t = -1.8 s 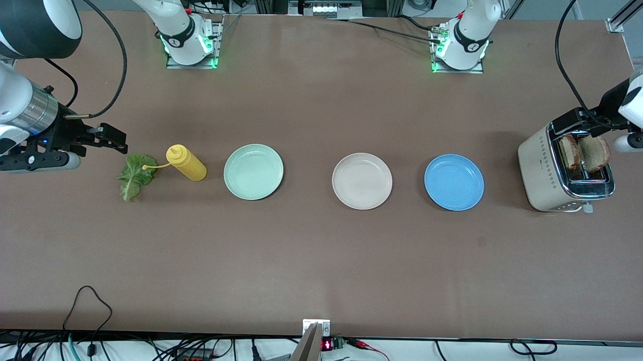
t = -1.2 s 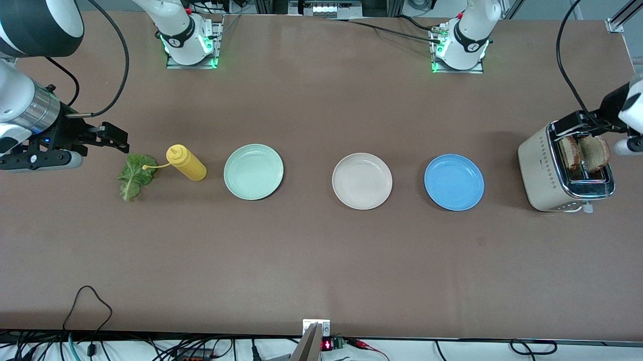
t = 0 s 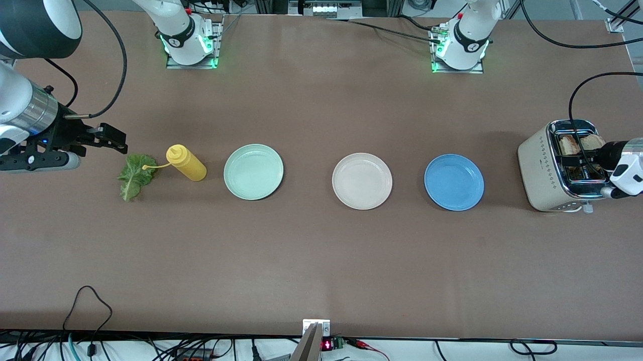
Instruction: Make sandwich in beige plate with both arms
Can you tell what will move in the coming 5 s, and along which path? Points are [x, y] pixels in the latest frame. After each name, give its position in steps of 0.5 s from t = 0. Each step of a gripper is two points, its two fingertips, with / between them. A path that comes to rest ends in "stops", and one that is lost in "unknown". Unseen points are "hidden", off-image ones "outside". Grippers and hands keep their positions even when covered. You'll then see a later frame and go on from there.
bread slice: [570, 153] [570, 153] [585, 145] [474, 151] [392, 167] [359, 176] [355, 177] [356, 178] [360, 180] stops
robot's left gripper: [558, 159]/[580, 154] [567, 151]/[570, 150] [602, 136]/[605, 136] [480, 132]/[483, 132] [380, 161]/[382, 161] [360, 171]/[362, 171] [357, 170]/[359, 170] [357, 170]/[362, 171] [364, 178]/[379, 178] [388, 186]/[412, 187] [498, 199]/[529, 200]
robot's right gripper: [86, 153]/[124, 151] [86, 153]/[124, 151] [99, 154]/[136, 151] [112, 155]/[147, 151] [117, 154]/[151, 150] [110, 143]/[137, 126] [110, 145]/[123, 119] [142, 158]/[146, 131] [163, 170]/[167, 143] [182, 175]/[186, 149] [192, 179]/[194, 161]

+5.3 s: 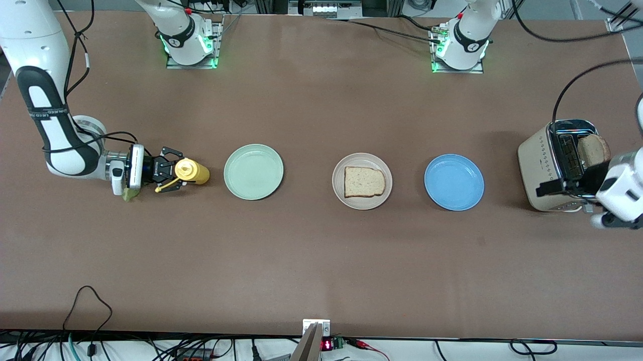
yellow squeeze bottle: [192, 171] [198, 165] [266, 142] [291, 134] [311, 142] [315, 145] [287, 157] [240, 160] [199, 161] [191, 163] [193, 168]
robot's left gripper: [537, 193]/[571, 192] [555, 170]/[596, 170] [557, 170]/[598, 168] [557, 153]/[599, 151] [554, 147]/[596, 144] [556, 144]/[598, 142] [556, 144]/[597, 142] [555, 144]/[597, 142] [548, 146]/[588, 144] [544, 146]/[585, 145] [542, 146]/[582, 146]
robot's right gripper: [195, 180]/[197, 164] [196, 173]/[199, 155] [245, 150]/[253, 133] [285, 138]/[292, 126] [307, 148]/[311, 137] [315, 148]/[318, 137] [282, 163]/[287, 150] [213, 169]/[215, 153] [192, 170]/[191, 155] [191, 170]/[190, 157] [200, 176]/[199, 163]

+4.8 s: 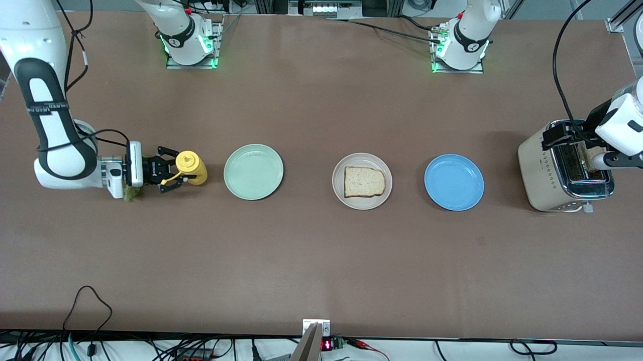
robot's left gripper: [543, 147]/[583, 146] [539, 146]/[579, 145] [538, 146]/[577, 146] [541, 144]/[581, 144] [538, 143]/[578, 143] [538, 143]/[578, 143] [543, 144]/[583, 143] [548, 144]/[588, 142] [557, 143]/[597, 141] stops
robot's right gripper: [196, 175]/[195, 162] [202, 175]/[201, 162] [201, 179]/[200, 159] [190, 184]/[188, 158] [144, 180]/[146, 153] [115, 179]/[128, 161] [122, 185]/[144, 179] [110, 187]/[137, 187] [111, 188]/[137, 188] [114, 189]/[132, 189] [122, 190]/[125, 189]

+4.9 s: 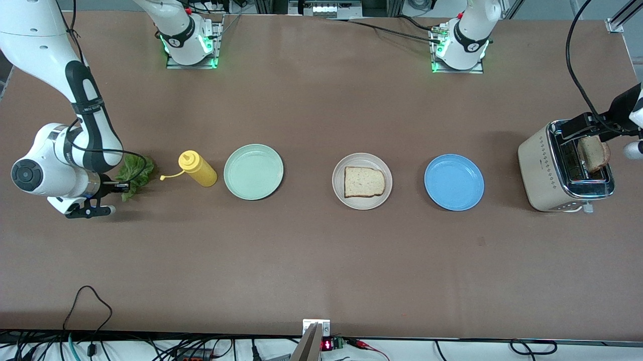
green lettuce leaf: [135, 174] [130, 172] [98, 137] [145, 120] [257, 130] [333, 150] [361, 163] [367, 171] [368, 176] stops
robot's right gripper: [122, 190]/[125, 189] [117, 183]/[118, 183] [86, 156]/[87, 156] [122, 139]/[124, 139] [241, 145]/[242, 145] [320, 160]/[321, 161] [349, 169]/[350, 170] [352, 176]/[353, 176] [350, 175]/[353, 180] [334, 164]/[348, 185] [240, 145]/[269, 161]

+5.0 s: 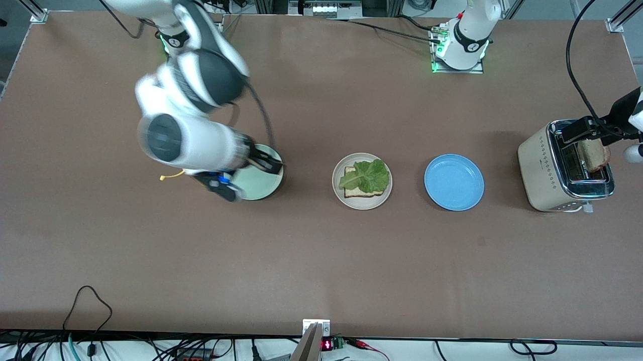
bread slice: [594, 153] [594, 153] [594, 153] [594, 153] [594, 153] [591, 153] [596, 142] [554, 128] [462, 143] [396, 164] [371, 172]
robot's left gripper: [559, 145]/[599, 143] [550, 150]/[589, 148] [579, 160]/[615, 153] [598, 160]/[628, 151] [593, 159]/[619, 151] [592, 152]/[601, 150] [606, 141]/[610, 140] [593, 107]/[596, 108] [471, 140]/[473, 141] [400, 156]/[402, 157] [375, 169]/[377, 170]
robot's right gripper: [248, 147]/[276, 163] [140, 139]/[178, 137] [71, 146]/[111, 138] [57, 156]/[98, 149] [44, 155]/[85, 150] [44, 121]/[87, 115] [43, 131]/[84, 126] [50, 144]/[91, 138] [42, 144]/[84, 138] [36, 142]/[78, 137] [36, 142]/[77, 137]

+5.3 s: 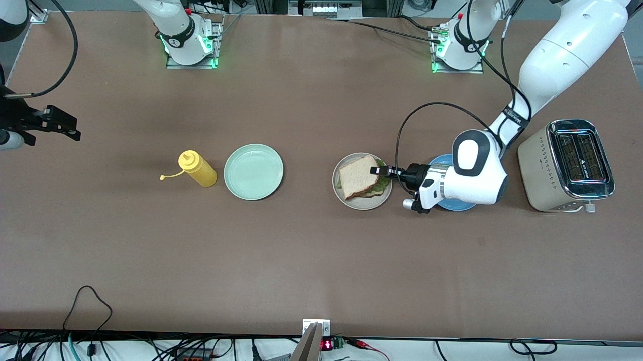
robot's left gripper: [370, 170]/[372, 171] [371, 175]/[374, 176] [377, 185]/[388, 190] [397, 178]/[411, 188] [429, 179]/[454, 189] [490, 191]/[525, 200] [561, 170]/[603, 171] [563, 145]/[604, 144] [549, 143]/[589, 142] [550, 135]/[590, 133] [546, 129]/[586, 127]
robot's right gripper: [36, 142]/[77, 138] [38, 142]/[80, 138] [40, 143]/[81, 138] [52, 144]/[93, 137] [58, 144]/[99, 137] stops

